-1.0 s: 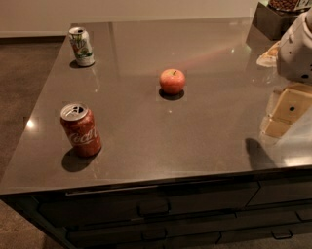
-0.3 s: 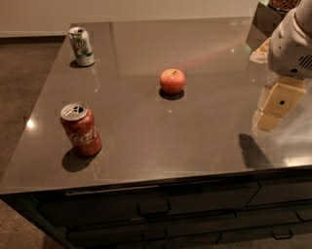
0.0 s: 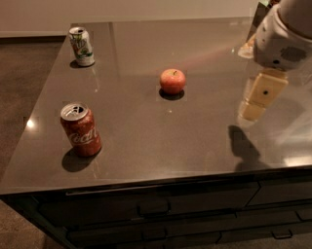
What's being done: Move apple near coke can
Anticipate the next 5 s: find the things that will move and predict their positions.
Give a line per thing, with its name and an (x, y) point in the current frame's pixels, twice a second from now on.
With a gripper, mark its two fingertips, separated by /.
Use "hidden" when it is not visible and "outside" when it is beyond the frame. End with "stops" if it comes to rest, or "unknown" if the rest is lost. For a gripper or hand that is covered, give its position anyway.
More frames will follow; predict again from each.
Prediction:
red apple: (173, 82) (173, 82) (173, 82) (173, 82) (173, 82) (172, 82) (172, 84) (166, 87) (155, 92) (142, 103) (130, 114)
robot gripper: (244, 124)/(240, 53) (224, 108)/(228, 50) (204, 95)/(215, 52) (186, 94)/(198, 57) (171, 96)/(182, 61) (166, 97)/(174, 68) (165, 95)/(169, 75) (161, 100)/(163, 78) (153, 106)/(150, 80) (142, 118)/(136, 90) (131, 130)/(122, 100)

